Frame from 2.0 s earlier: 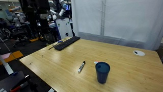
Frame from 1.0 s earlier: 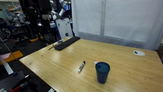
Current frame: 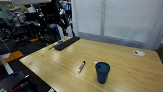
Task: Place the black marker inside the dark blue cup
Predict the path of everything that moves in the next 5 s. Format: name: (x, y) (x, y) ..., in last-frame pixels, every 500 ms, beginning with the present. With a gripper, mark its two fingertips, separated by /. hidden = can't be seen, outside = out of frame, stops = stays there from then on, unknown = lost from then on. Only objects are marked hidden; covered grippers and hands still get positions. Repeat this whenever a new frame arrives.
gripper: (65, 35)/(51, 35) (69, 43)/(56, 43) (69, 44)/(56, 44) (68, 45)/(56, 45) (73, 51)/(62, 51) (81, 55)/(71, 54) (84, 59)/(74, 57) (84, 59)/(74, 57) (84, 60)/(74, 59) (87, 62)/(78, 60) (88, 64)/(79, 62)

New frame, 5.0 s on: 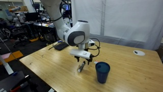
black and white marker: (81, 67) (81, 67) (82, 67) (83, 67) (83, 62) (86, 56) (91, 50) (97, 48) (103, 55) (104, 57) hidden
gripper: (88, 64)/(79, 62) (87, 65)/(78, 62) (86, 66)/(79, 64) (86, 66)/(83, 65) (84, 63)/(83, 62) (87, 51)/(85, 51) (94, 44)/(92, 44) (99, 43)/(97, 43) (110, 54)/(107, 54) (107, 54)/(104, 53) (105, 58)/(102, 57)

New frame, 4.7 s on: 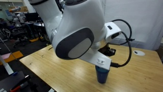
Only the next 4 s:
gripper: (106, 55)/(103, 55) (104, 57)/(102, 56) (110, 57)/(107, 56) (105, 59)/(102, 58) (108, 59)/(98, 57) (105, 58)/(93, 54) (100, 54)/(87, 51) (100, 48)/(87, 46) (102, 47)/(89, 45)

